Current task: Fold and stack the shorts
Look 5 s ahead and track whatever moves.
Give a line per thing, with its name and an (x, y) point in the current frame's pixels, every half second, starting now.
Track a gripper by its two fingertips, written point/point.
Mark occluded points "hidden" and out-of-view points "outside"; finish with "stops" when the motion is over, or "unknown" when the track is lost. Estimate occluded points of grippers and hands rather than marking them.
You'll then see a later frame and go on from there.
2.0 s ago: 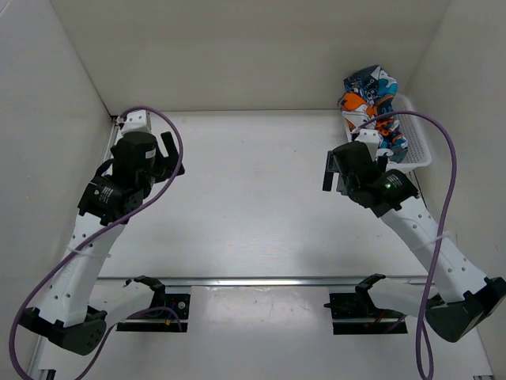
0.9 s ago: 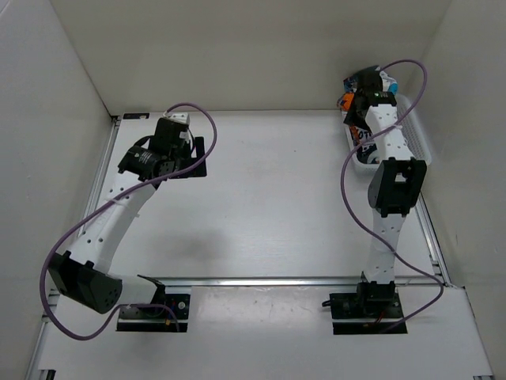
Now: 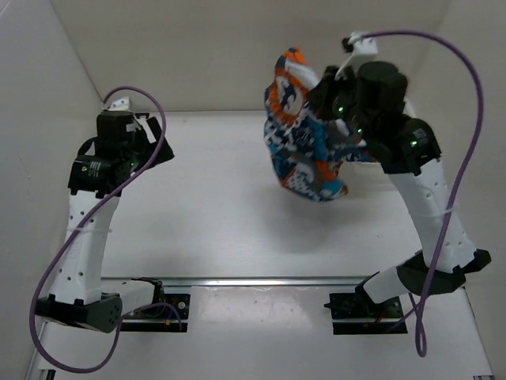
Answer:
colorful patterned shorts: (307, 136) (273, 205) (273, 206) (272, 201) (256, 166) (247, 181) (245, 221) (245, 228) (247, 217) (256, 176) (242, 129)
robot's left gripper: (142, 160)/(171, 149) (160, 184)/(187, 176) (203, 217)/(225, 211) (220, 201)/(220, 201) (185, 128)/(185, 128) (164, 115)/(175, 112) (170, 163)/(178, 160) (159, 224)/(179, 207) (168, 214)/(168, 213) (167, 163)/(167, 163) (158, 112)/(158, 112)
robot's right gripper: (304, 94)/(307, 94) (295, 176)/(320, 173) (323, 205)/(349, 213) (321, 194)/(321, 194) (327, 143)/(327, 143) (324, 123)/(329, 123) (287, 165)/(308, 162) (247, 283)/(262, 267) (251, 278)/(251, 278) (287, 178)/(287, 178) (321, 111)/(321, 111)

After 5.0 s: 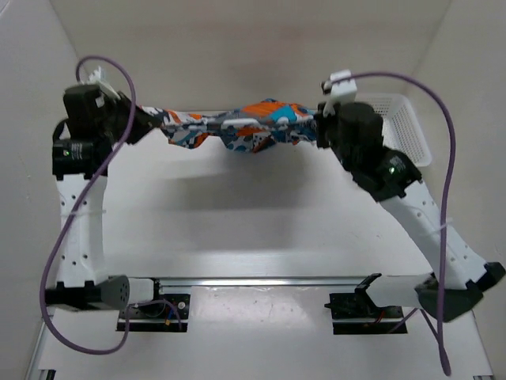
colorful patterned shorts: (241, 127) (249, 172) (249, 173) (249, 173) (251, 166) (252, 145) (237, 159) (221, 206) (234, 205) (238, 187) (242, 182)
robot's left gripper: (159, 120)/(160, 120) (160, 198)/(177, 183) (168, 219)/(186, 203) (176, 213)/(186, 203) (180, 200)/(180, 200) (164, 138)/(164, 138) (112, 107)/(112, 107) (92, 129)/(92, 129) (164, 124)/(164, 124) (173, 119)/(173, 119) (184, 134)/(184, 134)
robot's right gripper: (320, 121)/(320, 121) (310, 217)/(335, 216) (299, 214)/(317, 225) (295, 207)/(305, 216) (300, 199)/(300, 199) (314, 155)/(314, 155) (355, 129)/(355, 129) (357, 159)/(357, 159) (302, 150)/(302, 150) (290, 125)/(290, 125) (302, 134)/(302, 134)

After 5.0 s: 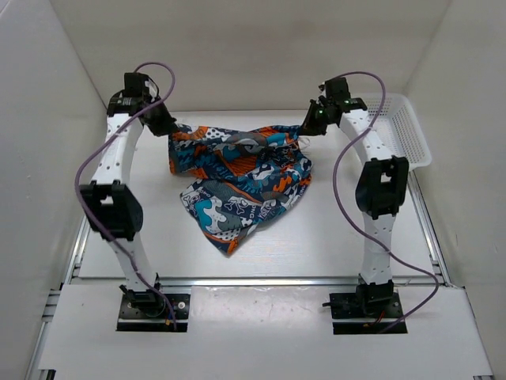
colorful patterned shorts: (240, 180) (255, 193) (259, 200) (256, 199) (244, 195) (231, 191) (227, 190) (238, 205) (243, 219) (243, 219) (247, 219)
robot's left gripper: (179, 130)/(179, 130) (218, 206)/(218, 206) (204, 250)/(229, 242) (211, 255)/(233, 244) (206, 225)/(206, 225) (187, 216)/(187, 216) (179, 208)/(179, 208) (188, 222)/(191, 220) (188, 205)/(188, 204) (193, 220)/(193, 220) (192, 217)/(192, 217)
robot's right gripper: (298, 133)/(298, 133) (324, 160)/(324, 160) (315, 168)/(334, 175) (304, 183)/(323, 186) (305, 200)/(328, 207) (289, 194)/(306, 202) (282, 182)/(282, 182) (305, 217)/(306, 217) (324, 216)/(326, 217) (310, 215)/(316, 217) (318, 198)/(342, 207)

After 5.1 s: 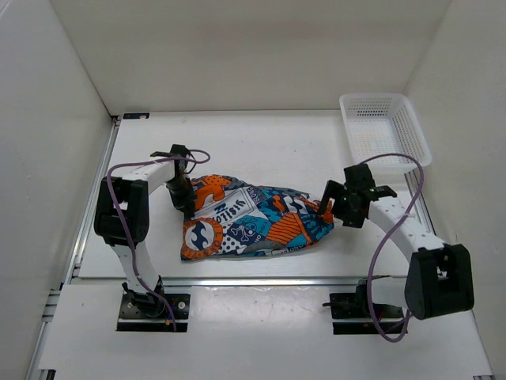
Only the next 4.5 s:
colorful patterned shorts: (248, 219) (248, 218) (258, 215) (267, 211) (256, 212) (243, 215) stops
robot's left gripper: (193, 215)/(193, 215) (193, 215)/(193, 215) (194, 215)/(194, 215) (202, 211)/(202, 211) (208, 213)/(208, 213) (209, 213)/(209, 213) (199, 211)/(202, 210) (205, 193)/(216, 190) (218, 214)/(218, 214) (217, 206)/(217, 206)
robot's right gripper: (318, 213)/(342, 223) (313, 221)/(324, 226) (327, 221)/(327, 221) (338, 188)/(338, 188) (290, 178)/(290, 178) (242, 193)/(242, 193) (208, 203)/(231, 192) (275, 200)/(288, 200) (288, 206)/(293, 206) (262, 222)/(262, 222)

